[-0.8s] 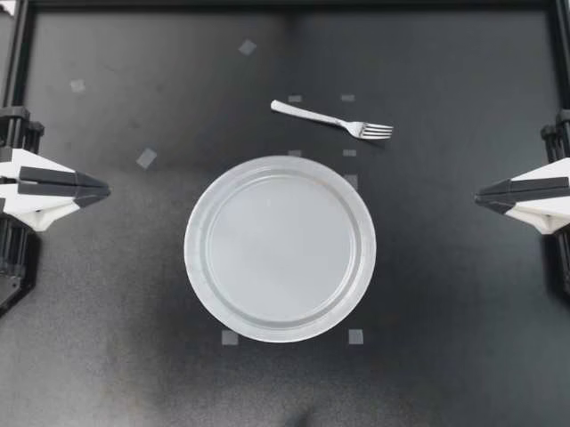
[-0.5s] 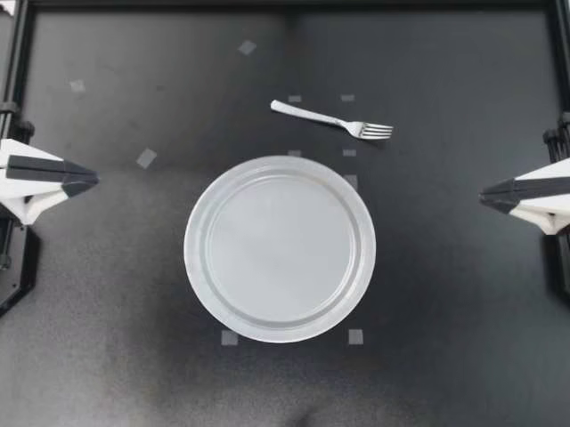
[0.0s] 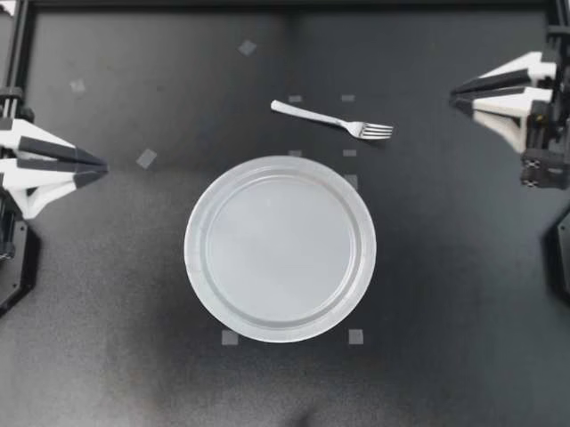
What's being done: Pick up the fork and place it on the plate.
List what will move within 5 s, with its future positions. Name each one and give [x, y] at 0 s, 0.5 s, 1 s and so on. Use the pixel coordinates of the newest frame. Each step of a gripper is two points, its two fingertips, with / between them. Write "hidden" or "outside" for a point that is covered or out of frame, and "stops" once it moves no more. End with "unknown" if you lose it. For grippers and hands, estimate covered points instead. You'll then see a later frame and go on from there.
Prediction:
silver plastic fork: [333, 120] [333, 120] [333, 120] [333, 120] [333, 120] [333, 120] [333, 121] [332, 126] [322, 135] [272, 137] [227, 112]
robot's left gripper: [102, 159]/[100, 177] [110, 149]/[105, 211] [111, 157]/[107, 216] [112, 167]/[105, 226] [113, 171]/[107, 230] [113, 175]/[108, 233] [114, 178]/[108, 235] [105, 178]/[99, 234] [112, 161]/[109, 221] [104, 138]/[93, 185] [118, 167]/[96, 153]
robot's right gripper: [455, 107]/[461, 87] [361, 129]/[378, 92] [327, 136]/[345, 107] [339, 134]/[355, 105] [336, 128]/[349, 101] [339, 129]/[350, 108] [343, 127]/[348, 116] [344, 124]/[347, 117] [332, 160]/[334, 151] [287, 115]/[286, 108] [240, 116]/[237, 109]

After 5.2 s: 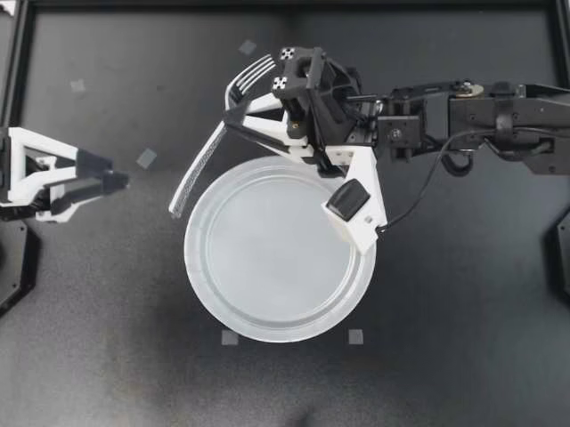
silver plastic fork: [218, 133] [199, 116] [193, 125] [192, 122] [191, 120] [186, 130] [165, 187] [155, 220] [156, 232] [165, 239] [169, 244]
robot's left gripper: [123, 181]/[102, 162] [144, 198]/[127, 179] [158, 197]/[142, 178] [160, 192]/[155, 186] [163, 193]/[160, 189] [158, 194]/[155, 191] [109, 237]/[110, 244] [86, 258]/[87, 265] [92, 255]/[94, 263] [105, 259]/[107, 266] [112, 269]/[114, 276]
robot's right gripper: [239, 119]/[235, 113] [219, 101]/[215, 96] [212, 111]/[208, 106] [211, 109]/[208, 104] [216, 116]/[210, 108] [217, 134]/[198, 83] [275, 109]/[283, 25] [310, 119]/[329, 41] [298, 122]/[317, 50] stops

